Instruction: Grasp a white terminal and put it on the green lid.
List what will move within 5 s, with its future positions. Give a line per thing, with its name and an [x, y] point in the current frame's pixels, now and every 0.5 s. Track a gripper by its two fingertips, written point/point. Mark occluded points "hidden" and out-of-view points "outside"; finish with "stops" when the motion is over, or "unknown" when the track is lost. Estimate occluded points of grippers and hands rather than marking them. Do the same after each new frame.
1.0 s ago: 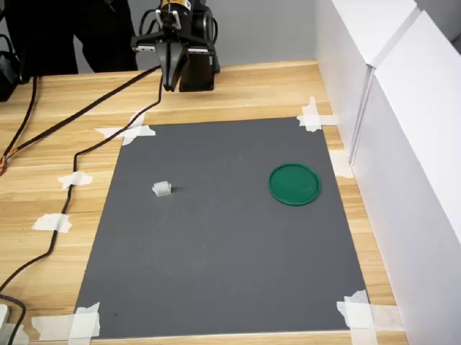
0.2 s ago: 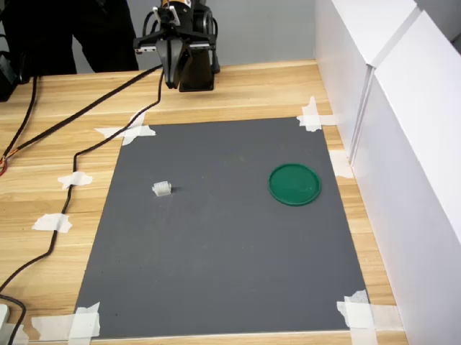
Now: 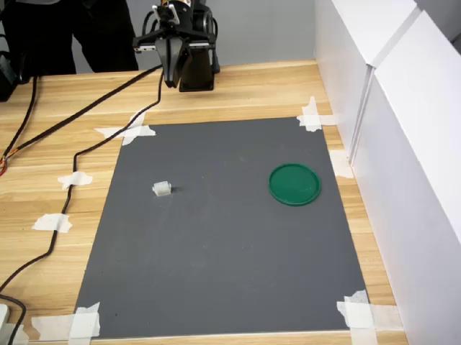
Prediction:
gripper: [172, 84]/[172, 84] [172, 85]/[172, 85] [165, 62]/[165, 62] [150, 88]/[150, 88] [162, 115]/[147, 117] [183, 128]/[135, 136] [164, 154]/[118, 164] [165, 179]/[121, 190] [170, 181]/[128, 192] [169, 175]/[126, 186] [177, 172]/[135, 184]

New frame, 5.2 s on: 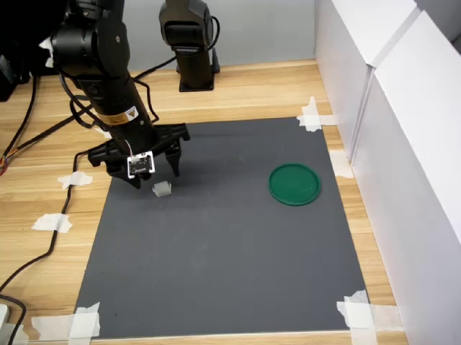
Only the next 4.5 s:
white terminal: [162, 189] [162, 189] [162, 189] [170, 187] [203, 176] [260, 177] [294, 178] stops
gripper: [179, 171]/[137, 183] [181, 177]/[140, 190] [183, 181]/[143, 195] [174, 185]/[156, 192] [221, 168]/[204, 178] [300, 163]/[287, 177] [300, 171]/[286, 186] [297, 136]/[267, 155] [144, 86]/[143, 86] [160, 94]/[160, 94]

